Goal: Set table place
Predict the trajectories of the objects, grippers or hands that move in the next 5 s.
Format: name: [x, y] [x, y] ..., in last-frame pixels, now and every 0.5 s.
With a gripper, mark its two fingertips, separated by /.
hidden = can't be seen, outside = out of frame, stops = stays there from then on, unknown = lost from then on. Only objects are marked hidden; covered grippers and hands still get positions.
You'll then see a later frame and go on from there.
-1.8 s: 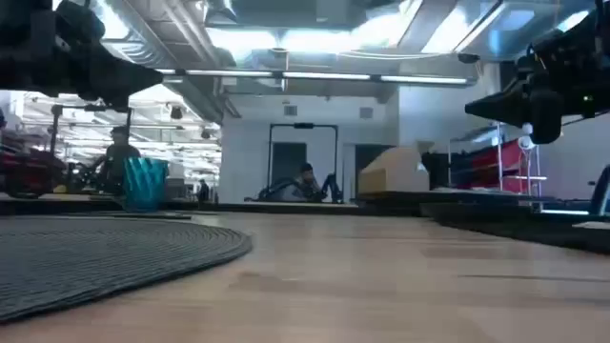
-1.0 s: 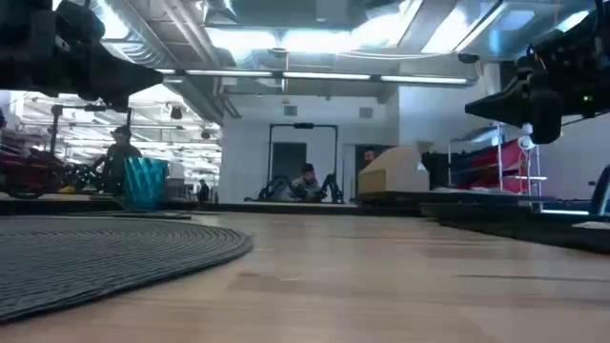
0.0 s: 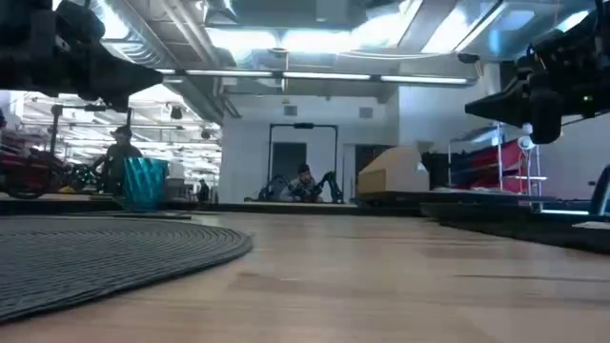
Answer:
left gripper: [163, 76]/[161, 79] [163, 76]/[161, 79] [163, 76]/[161, 79] [165, 78]/[163, 81] [167, 79]/[165, 82] [174, 65]/[172, 68] [184, 42]/[182, 46] [198, 28]/[196, 32] [231, 49]/[228, 52] [269, 61]/[266, 65] [320, 91]/[317, 95]
right gripper: [465, 108]/[466, 111] [465, 108]/[466, 111] [465, 108]/[466, 111] [465, 108]/[466, 111] [465, 108]/[466, 111] [465, 108]/[466, 111] [465, 108]/[466, 111] [465, 108]/[466, 111] [465, 108]/[466, 111] [464, 100]/[465, 103] [471, 50]/[472, 52]

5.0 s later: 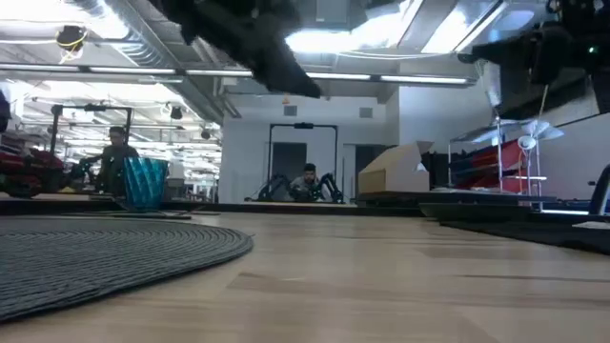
black cloth napkin: [581, 234] [581, 234] [581, 234] [581, 234] [578, 235] [573, 235] [545, 239] [519, 242] [521, 242] [521, 242] [507, 242]
left gripper: [320, 91]/[317, 95] [396, 111]/[393, 115] [424, 144]/[426, 147] [452, 177]/[459, 180] [450, 201]/[459, 204] [428, 217]/[437, 223] [371, 221]/[376, 225] [315, 223]/[317, 227] [362, 199]/[365, 202] [372, 216]/[376, 219] [331, 220]/[334, 223]
right gripper: [471, 50]/[472, 52] [474, 42]/[475, 45] [473, 48]/[474, 51] [472, 55]/[473, 57] [472, 58]/[473, 61] [472, 60]/[473, 63] [472, 65]/[473, 68] [472, 67]/[473, 70] [472, 63]/[473, 66] stops

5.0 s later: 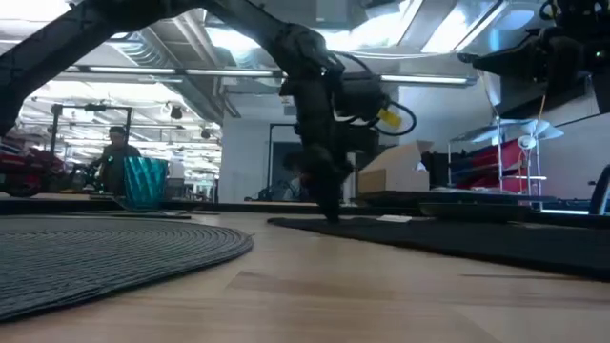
black cloth napkin: [507, 242] [491, 240] [484, 239] [484, 239] [483, 239] [469, 240] [455, 241] [451, 241] [443, 242] [428, 241] [408, 237]
left gripper: [331, 220]/[334, 223] [315, 219]/[317, 225] [317, 193]/[319, 197] [319, 182]/[322, 185] [305, 210]/[307, 215] [285, 220]/[286, 227] [270, 220]/[269, 228] [267, 220]/[266, 228] [258, 223]/[258, 229] [240, 225]/[239, 229] [264, 191]/[264, 194]
right gripper: [472, 61]/[473, 64] [475, 54]/[475, 57] [485, 44]/[486, 47] [554, 84]/[557, 87] outside outside outside outside outside outside outside

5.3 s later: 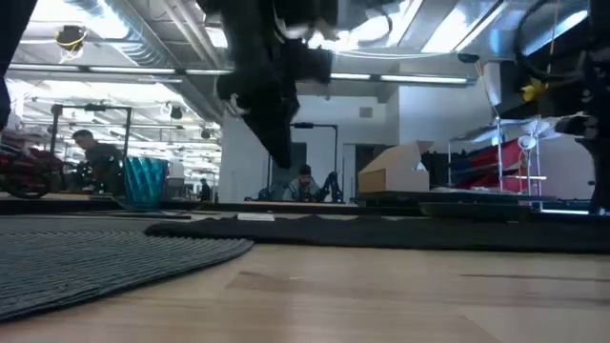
left gripper: [284, 166]/[287, 168] [259, 198]/[260, 200] [256, 200]/[254, 202] [246, 210]/[241, 213] [235, 220]/[228, 224] [244, 221]/[242, 225] [256, 209]/[253, 211] [263, 214]/[261, 216] [265, 216]/[263, 218] stops
right gripper: [595, 216]/[608, 218] [575, 220]/[585, 221] [569, 220]/[598, 222] [559, 214]/[593, 219] [549, 208]/[588, 216] [559, 210]/[597, 217] [562, 213]/[600, 220] [572, 225]/[608, 229] [571, 226]/[605, 230] [574, 227]/[597, 230] [577, 227]/[589, 230]

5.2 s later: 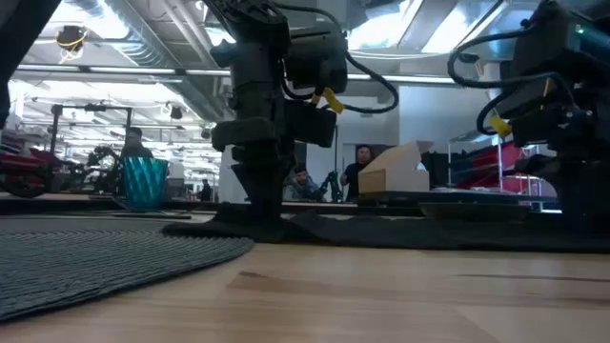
black cloth napkin: [399, 231] [401, 218] [403, 206] [405, 193] [401, 182] [404, 186] [412, 193] [420, 200] [427, 206] [428, 208] [434, 208]
left gripper: [267, 216]/[266, 220] [257, 191]/[256, 195] [247, 165]/[246, 169] [236, 140]/[235, 144] [234, 132]/[234, 135] [234, 128]/[234, 131] [244, 156]/[243, 159] [257, 190]/[255, 195] [264, 218]/[261, 223] [251, 219]/[247, 224] [242, 219]/[238, 224]
right gripper: [579, 228]/[586, 230] [568, 208]/[575, 210] [557, 189]/[564, 190] [546, 170]/[553, 171] [528, 151]/[534, 152] [513, 139]/[518, 139] [515, 139]/[521, 140] [521, 144]/[527, 144] [528, 147]/[533, 148] [534, 150]/[541, 151] [561, 145]/[567, 146]

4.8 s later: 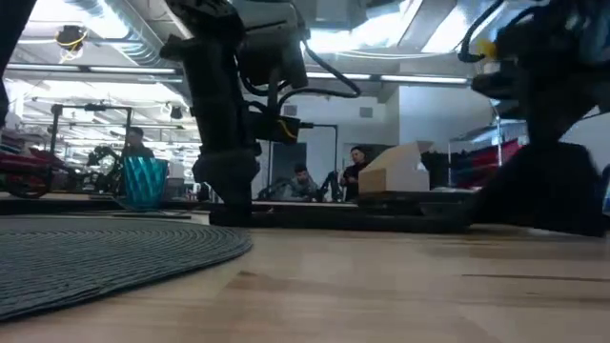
black cloth napkin: [429, 210] [442, 206] [454, 191] [445, 201] [433, 205] [425, 209] [427, 216] [430, 223] [435, 227] [440, 230] [441, 230]
left gripper: [243, 219]/[239, 224] [241, 218]/[237, 223] [240, 218]/[236, 223] [237, 217]/[234, 222] [238, 217]/[235, 222] [239, 217]/[235, 222] [237, 217]/[233, 221] [238, 216]/[234, 221] [251, 214]/[248, 218] [273, 200]/[269, 203] [293, 179]/[290, 182]
right gripper: [539, 152]/[545, 152] [594, 135]/[600, 136] [587, 98]/[595, 99] [579, 126]/[586, 127] [551, 136]/[558, 137] [529, 147]/[543, 148] [532, 160]/[578, 161] [537, 172]/[607, 173] [550, 182]/[608, 181] [573, 198]/[608, 197] [596, 214]/[608, 214]

